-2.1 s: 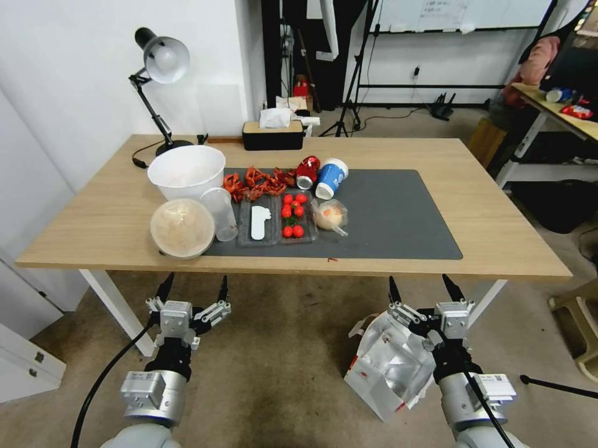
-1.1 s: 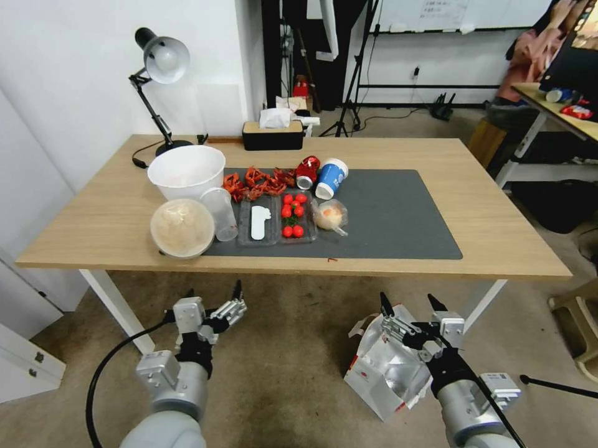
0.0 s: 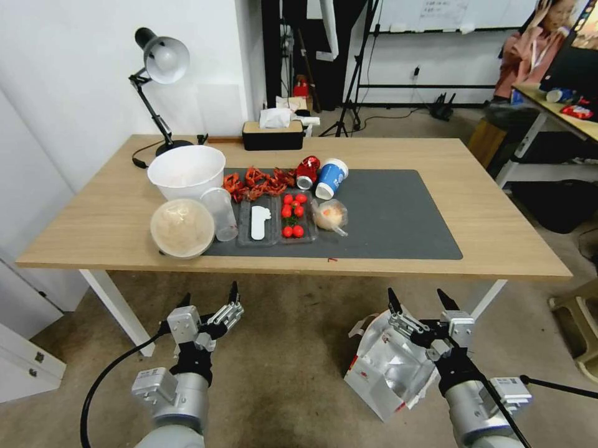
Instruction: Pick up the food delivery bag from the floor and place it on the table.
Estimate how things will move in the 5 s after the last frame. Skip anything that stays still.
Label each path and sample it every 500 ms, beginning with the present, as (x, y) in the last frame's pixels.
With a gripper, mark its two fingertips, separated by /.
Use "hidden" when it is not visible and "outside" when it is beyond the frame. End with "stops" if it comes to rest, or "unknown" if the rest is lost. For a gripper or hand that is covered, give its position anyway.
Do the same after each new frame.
white insulated delivery bag: (392, 362) (392, 361) (393, 359) (395, 356) (396, 354) (398, 351) (400, 348) (402, 346) (405, 343) (407, 340) (410, 337)

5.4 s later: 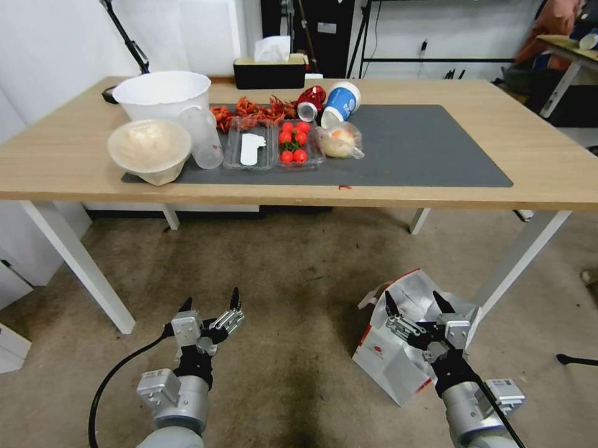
white insulated delivery bag: (412, 335) (415, 332) (418, 329) (420, 326) (423, 322) (426, 319) (428, 316) stops
robot's right gripper: (434, 293)/(388, 293) (434, 292)/(388, 292) (433, 293)/(388, 292) (433, 292)/(387, 292) (433, 293)/(387, 293) (435, 292)/(388, 292) (436, 292)/(390, 292) (436, 293)/(390, 293) (474, 284)/(424, 279) (530, 309)/(475, 294) (515, 323)/(469, 305)

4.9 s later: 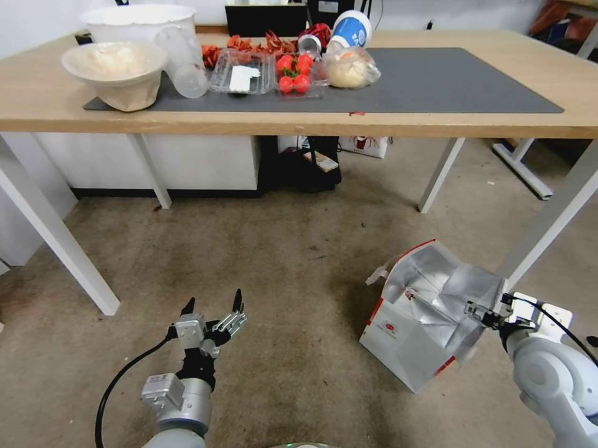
white insulated delivery bag: (431, 313) (430, 313) (430, 313) (430, 312) (429, 311) (419, 328) (417, 354) (418, 360) (419, 365) (420, 370) (417, 373)
robot's left gripper: (196, 298)/(240, 290) (192, 300)/(237, 291) (191, 299)/(236, 289) (191, 298)/(235, 289) (187, 298)/(232, 288) (180, 297)/(225, 285) stops
robot's right gripper: (516, 321)/(469, 303) (499, 329)/(456, 312) (484, 326)/(462, 317) (475, 318)/(475, 318) (458, 286)/(458, 286) (417, 277)/(417, 277) (413, 301)/(413, 301) (416, 313)/(416, 313) (415, 315)/(415, 316) (413, 319)/(413, 319) (412, 322)/(412, 322)

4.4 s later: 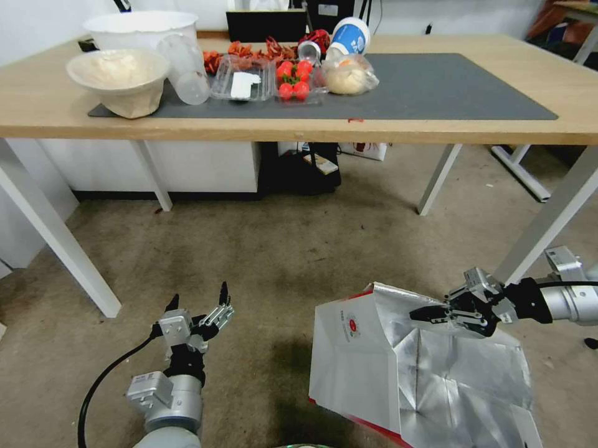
white insulated delivery bag: (420, 370) (418, 372) (415, 375) (412, 377) (411, 378) (411, 379) stops
robot's right gripper: (414, 318)/(414, 318) (412, 322)/(412, 322) (413, 324)/(413, 325) (412, 326)/(412, 327) (412, 328)/(412, 328) (412, 329)/(412, 329) (412, 333)/(412, 333) stops

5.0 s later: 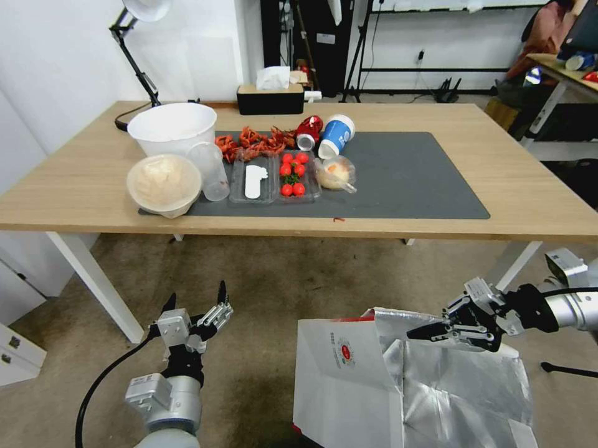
white insulated delivery bag: (412, 383) (412, 383) (412, 383) (412, 384) (412, 384) (412, 384) (411, 384) (410, 384) (407, 385) (402, 372) (402, 302)
robot's left gripper: (177, 294)/(224, 282) (177, 294)/(223, 282) (177, 294)/(224, 282) (177, 294)/(223, 282) (177, 294)/(224, 282) (177, 294)/(224, 282) (177, 294)/(224, 282) (178, 294)/(225, 283) (174, 295)/(221, 283) (166, 294)/(215, 281) (159, 295)/(208, 280)
robot's right gripper: (411, 336)/(411, 337) (411, 336)/(411, 337) (412, 338)/(412, 338) (411, 338)/(411, 338) (411, 337)/(412, 338) (411, 338)/(411, 338) (411, 338)/(411, 338) (410, 339)/(410, 339) (407, 341)/(407, 341) (409, 325)/(409, 325) (413, 252)/(413, 252)

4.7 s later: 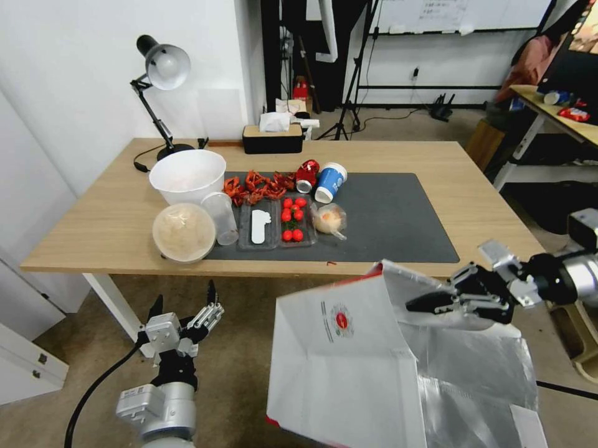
white insulated delivery bag: (400, 364) (404, 260) (408, 156) (437, 138) (454, 152) (450, 164) (446, 168) (443, 172) (446, 169) (444, 167) (439, 172)
robot's left gripper: (163, 295)/(211, 281) (158, 293)/(208, 278) (163, 293)/(212, 279) (174, 293)/(222, 282) stops
robot's right gripper: (412, 304)/(412, 304) (412, 214)/(412, 214) (442, 90)/(441, 90) (501, 94)/(501, 94) (503, 133)/(503, 133) (495, 140)/(495, 140) (498, 155)/(498, 154) (492, 161)/(492, 160) (500, 165)/(500, 165) (495, 157)/(494, 156) (502, 163)/(490, 150)

